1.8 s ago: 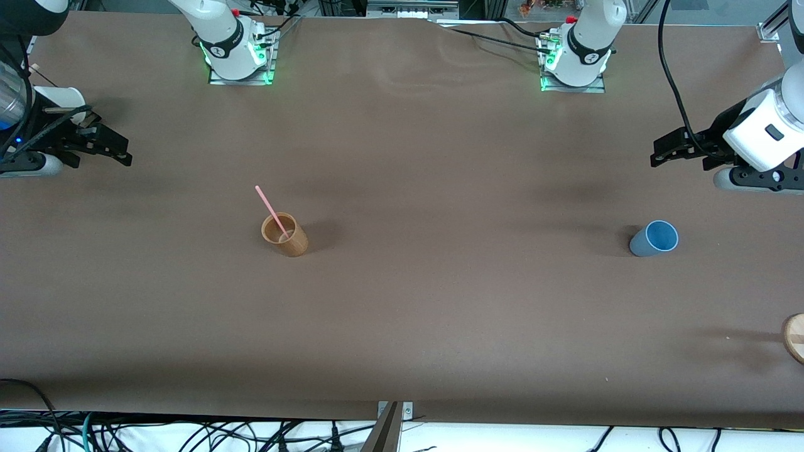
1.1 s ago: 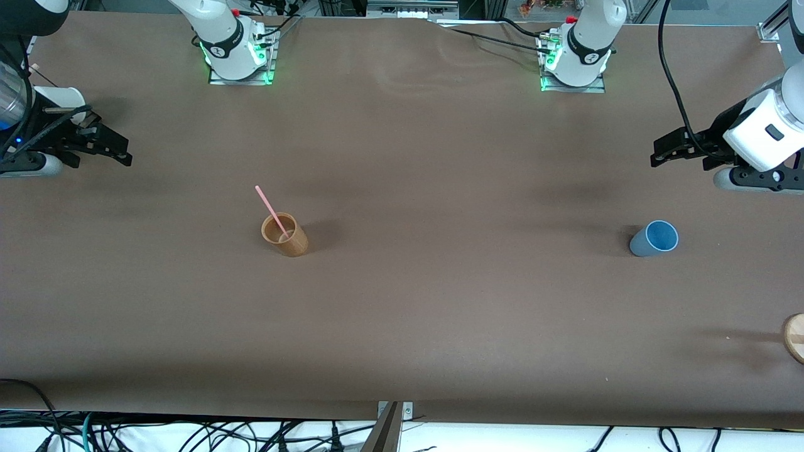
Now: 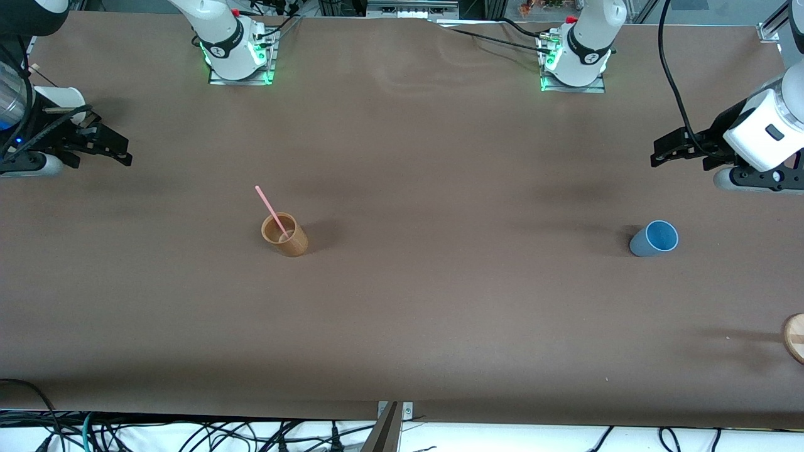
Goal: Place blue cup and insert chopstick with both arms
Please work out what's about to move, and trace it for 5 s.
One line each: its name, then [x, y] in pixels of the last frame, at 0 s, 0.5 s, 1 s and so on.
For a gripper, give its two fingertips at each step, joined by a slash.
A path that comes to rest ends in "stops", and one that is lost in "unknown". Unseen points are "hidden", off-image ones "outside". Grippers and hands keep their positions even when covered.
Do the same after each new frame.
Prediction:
robot's left gripper: [654, 161]/[702, 165] [654, 161]/[702, 165] [654, 161]/[702, 165] [654, 161]/[702, 165] [685, 176]/[733, 180] [700, 207]/[746, 215] [684, 226]/[724, 233] [672, 227]/[710, 233] [667, 234]/[704, 239] [665, 236]/[702, 242] [658, 243]/[692, 247]

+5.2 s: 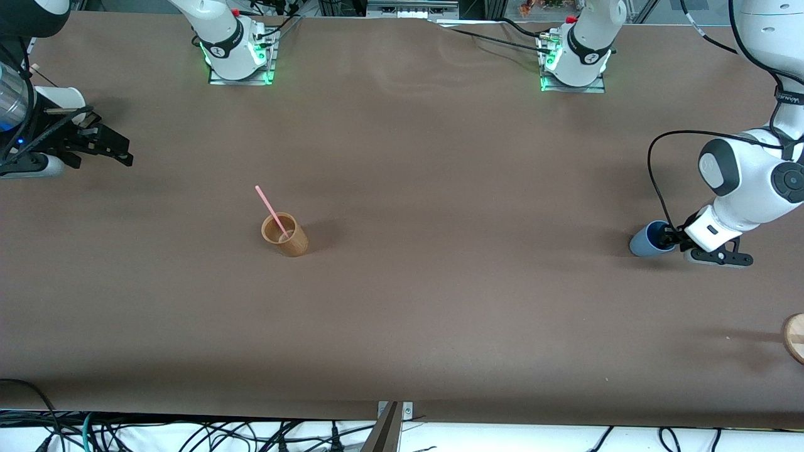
blue cup: [655, 239] [656, 243] [624, 246] [542, 246] [443, 229] hidden hidden hidden hidden [391, 220] [391, 220]
robot's left gripper: [659, 245]/[682, 248] [668, 247]/[670, 247] [639, 251]/[641, 251] [552, 247]/[555, 248] [456, 228]/[458, 228] [412, 220]/[414, 220] [402, 224]/[404, 224] [394, 227]/[412, 227] [387, 217]/[424, 216] [424, 224]/[466, 220] [529, 213]/[577, 209]
robot's right gripper: [81, 164]/[129, 162] [81, 164]/[129, 162] [81, 164]/[129, 162] [82, 164]/[130, 162] [82, 164]/[130, 162] [82, 161]/[129, 159] [82, 161]/[130, 159] [91, 164]/[137, 162] [118, 174]/[164, 168] [176, 192]/[220, 181] [236, 215]/[265, 205]

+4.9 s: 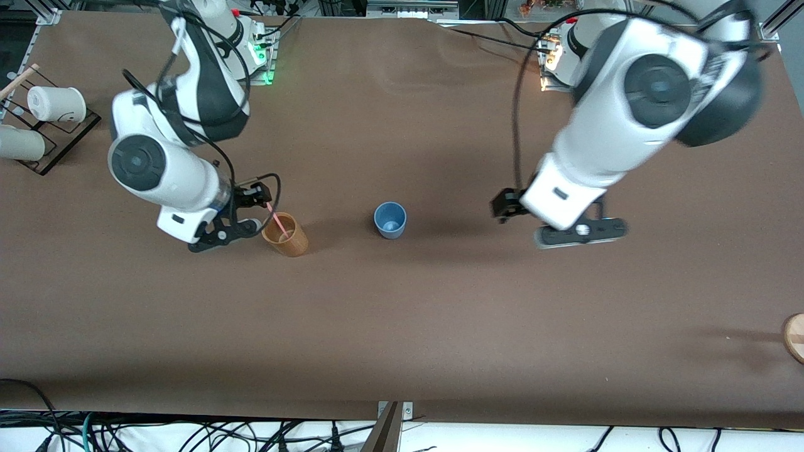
pink chopstick: [275, 216] [275, 216] [275, 216] [275, 216] [274, 211] [289, 174] [360, 177] [386, 192] [391, 201] [396, 201] [398, 201]
robot's left gripper: [502, 217]/[549, 213] [628, 197]/[677, 194] [693, 175]/[743, 175] [690, 159]/[741, 165] [668, 146]/[720, 156] [660, 148]/[711, 159] [656, 151]/[706, 163] stops
robot's right gripper: [229, 214]/[262, 203] [254, 213]/[276, 205] [260, 208]/[277, 203] [267, 208]/[270, 207] [258, 197]/[262, 196] [278, 161]/[282, 160] [355, 160]/[359, 160] [380, 167]/[383, 167] [382, 183]/[393, 183] [357, 188]/[395, 189] [253, 212]/[298, 210]

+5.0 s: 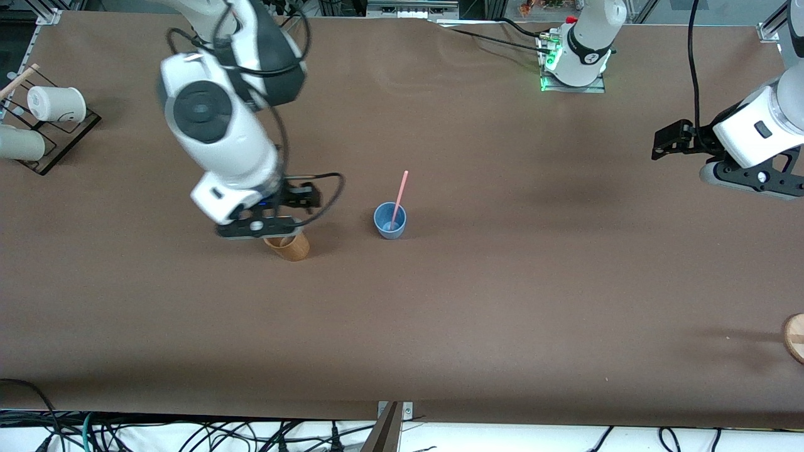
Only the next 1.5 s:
robot's right gripper: [260, 212]/[305, 210] [163, 209]/[211, 207] [88, 173]/[137, 171] [97, 161]/[145, 158]

